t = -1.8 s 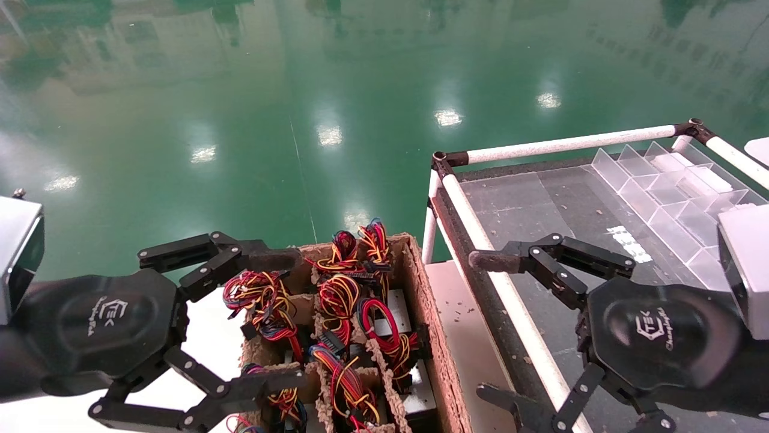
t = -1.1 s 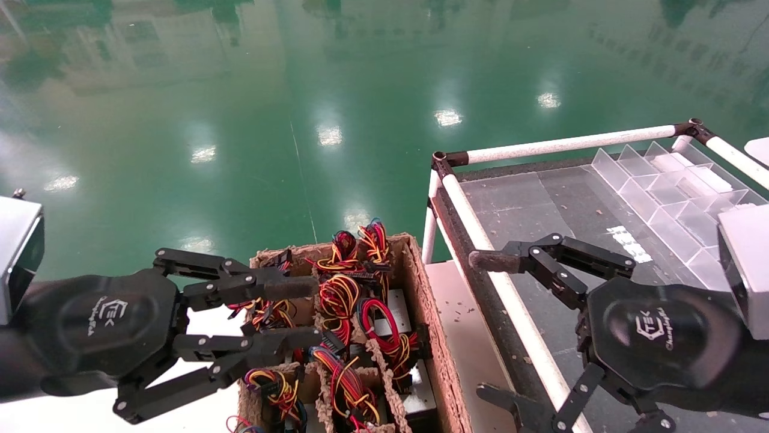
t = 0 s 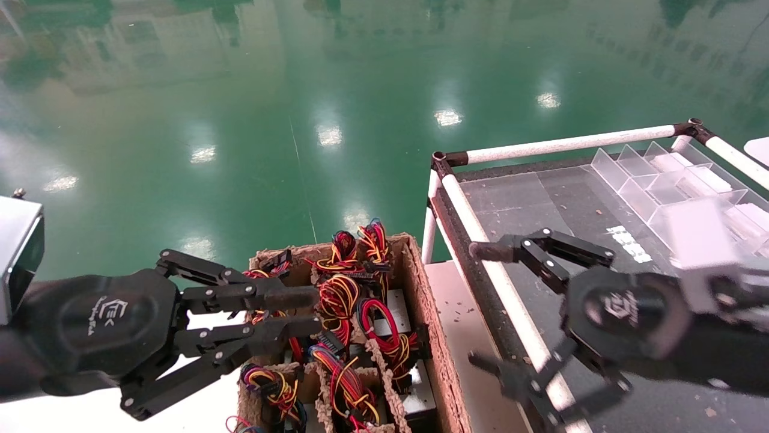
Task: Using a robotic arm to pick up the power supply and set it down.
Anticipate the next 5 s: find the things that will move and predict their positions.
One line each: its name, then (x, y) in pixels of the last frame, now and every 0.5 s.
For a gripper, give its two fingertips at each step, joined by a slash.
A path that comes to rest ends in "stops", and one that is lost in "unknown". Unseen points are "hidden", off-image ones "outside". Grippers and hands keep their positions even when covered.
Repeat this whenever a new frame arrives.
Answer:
grey power supply with cable bundle: (402, 367) (402, 367) (402, 367) (402, 367) (402, 367) (402, 367) (400, 362) (398, 340) (396, 307) (401, 251) (394, 236)
robot's left gripper: (319, 319)/(319, 304) (315, 341)/(315, 285) (302, 371)/(304, 264) (292, 387)/(296, 255) stops
robot's right gripper: (455, 349)/(468, 266) (422, 326)/(436, 268) (393, 351)/(404, 297) (379, 362)/(389, 312) (375, 353)/(384, 318) (379, 338)/(383, 324) (373, 323)/(374, 319) (365, 288)/(366, 285) (371, 222)/(372, 219) (378, 152)/(379, 150) (400, 101)/(401, 99)

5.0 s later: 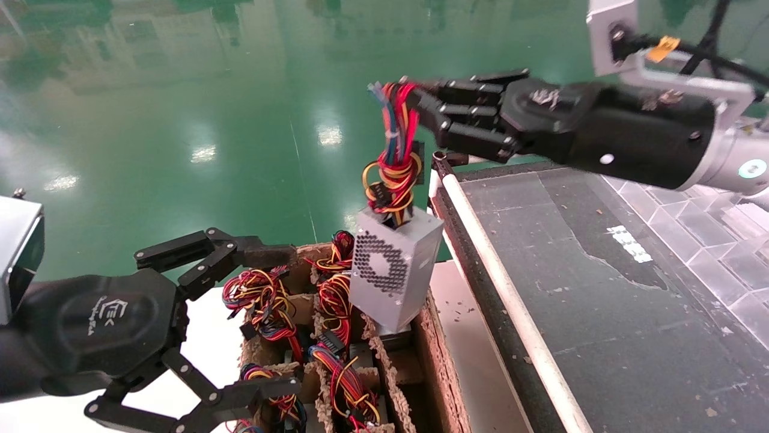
grey power supply with cable bundle: (394, 236) (465, 199) (535, 162) (549, 162) (535, 157) (508, 157) (490, 155) (484, 156) stops
robot's right gripper: (400, 101)/(401, 99) (467, 52)/(469, 50) (551, 41)/(554, 39) (580, 56)/(582, 55) (559, 58)/(562, 57) (527, 62)/(529, 61) (501, 67)/(503, 67) (484, 81)/(486, 80) (482, 87)/(487, 85) (493, 61)/(511, 54) (498, 41)/(534, 21)

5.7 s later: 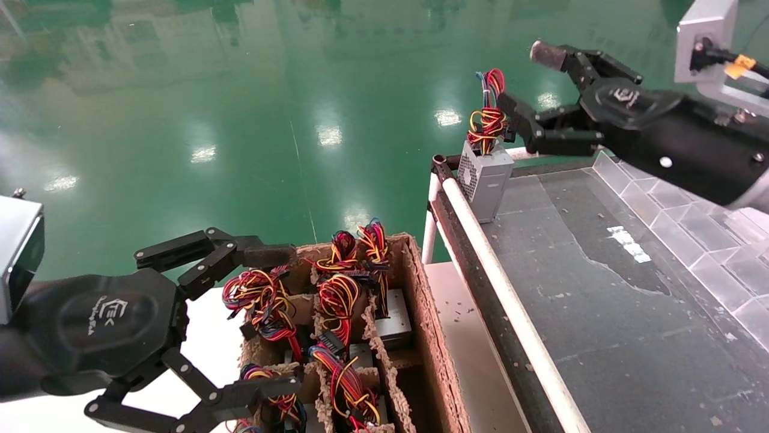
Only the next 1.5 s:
robot's right gripper: (488, 98)/(524, 61) (474, 191)/(501, 134) (463, 359)/(473, 260) (464, 416)/(468, 300)

